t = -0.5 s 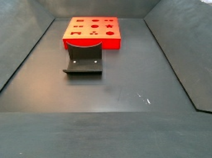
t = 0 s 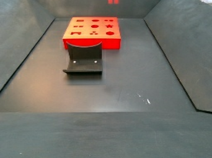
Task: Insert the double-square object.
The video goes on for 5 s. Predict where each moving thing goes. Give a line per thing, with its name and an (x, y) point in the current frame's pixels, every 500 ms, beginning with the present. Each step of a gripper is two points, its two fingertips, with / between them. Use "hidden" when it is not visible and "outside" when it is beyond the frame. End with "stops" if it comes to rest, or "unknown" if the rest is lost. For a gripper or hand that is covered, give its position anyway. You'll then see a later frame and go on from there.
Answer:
red double-square peg: (113, 1) (106, 3) (98, 5) (91, 7) (87, 8) (82, 9) (77, 10) (75, 12) (75, 13) (78, 13) (77, 13)
robot gripper: outside outside outside outside outside outside (69, 1)/(81, 1) (68, 3)/(81, 3) (68, 4)/(80, 4) (70, 4)/(82, 5) (70, 5)/(82, 5)

